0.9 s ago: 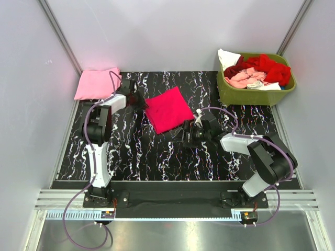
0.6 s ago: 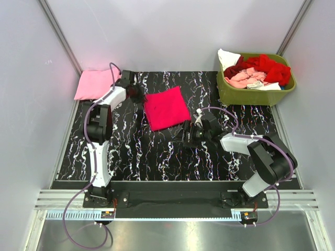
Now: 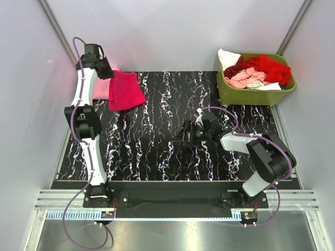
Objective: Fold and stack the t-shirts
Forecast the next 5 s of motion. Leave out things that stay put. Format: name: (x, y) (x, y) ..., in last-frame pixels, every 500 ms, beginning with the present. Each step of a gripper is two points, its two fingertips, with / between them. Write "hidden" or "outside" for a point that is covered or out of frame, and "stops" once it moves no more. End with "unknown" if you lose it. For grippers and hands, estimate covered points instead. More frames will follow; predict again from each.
folded crimson t-shirt: (125, 91) (119, 94) (119, 94) (119, 94) (119, 94) (119, 94) (113, 91) (104, 84) (102, 81) (101, 78) (100, 76)
robot's left gripper: (113, 76)/(115, 75) (102, 74)/(107, 72) (90, 88)/(98, 83) (93, 93)/(100, 87) (95, 90)/(100, 85) (99, 87)/(99, 87) (95, 76)/(95, 76) (90, 64)/(90, 64) (89, 62)/(89, 62) (83, 51)/(83, 51) (85, 55)/(85, 55)

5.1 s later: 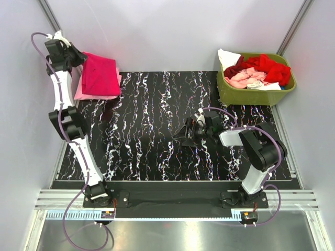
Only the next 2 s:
folded crimson t-shirt: (100, 76) (98, 83) stops
robot's left gripper: (85, 56)/(85, 56) (77, 73)/(87, 66) (65, 70)/(78, 60) (89, 88)/(104, 78) (109, 134)/(127, 130)

